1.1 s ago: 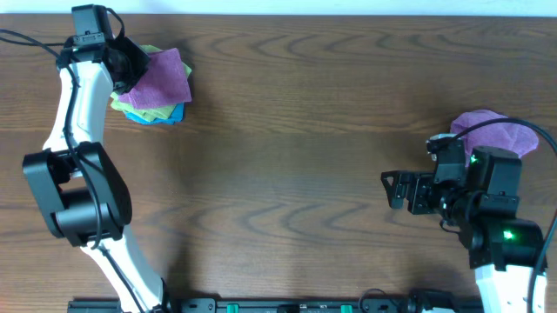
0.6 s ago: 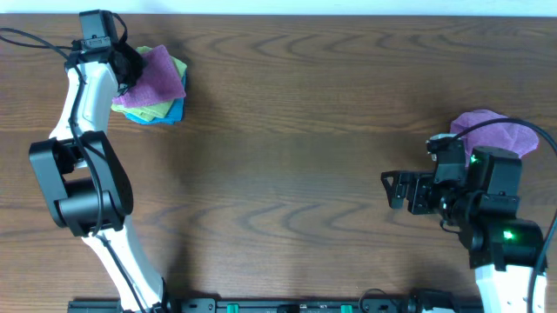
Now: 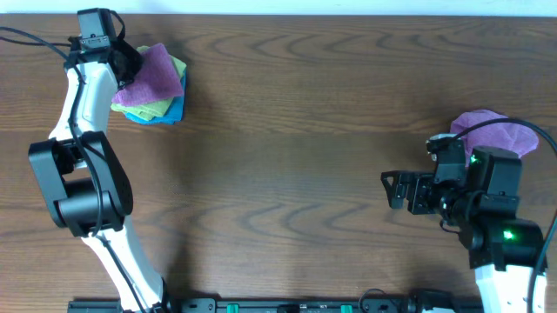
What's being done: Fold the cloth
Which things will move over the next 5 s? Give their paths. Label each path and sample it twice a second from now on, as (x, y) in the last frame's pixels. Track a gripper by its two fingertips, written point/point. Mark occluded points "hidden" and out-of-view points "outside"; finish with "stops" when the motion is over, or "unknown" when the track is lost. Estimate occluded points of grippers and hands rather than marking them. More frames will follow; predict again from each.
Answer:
robot's left gripper: (125, 67)/(129, 62) (95, 73)/(126, 44) (94, 114)/(130, 86) (76, 176)/(122, 149) (52, 183)/(102, 151) (52, 176)/(98, 141) (95, 200)/(133, 173) (118, 214)/(161, 200) (125, 218)/(170, 212) (129, 222)/(173, 219) (130, 223)/(174, 220)

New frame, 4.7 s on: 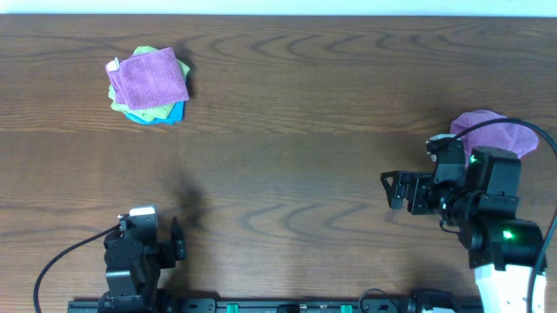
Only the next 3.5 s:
robot's right gripper: (383, 176)/(425, 175) (383, 176)/(425, 175) (384, 180)/(427, 179) (394, 206)/(441, 204) (387, 215)/(432, 212) (382, 219)/(425, 215) stops

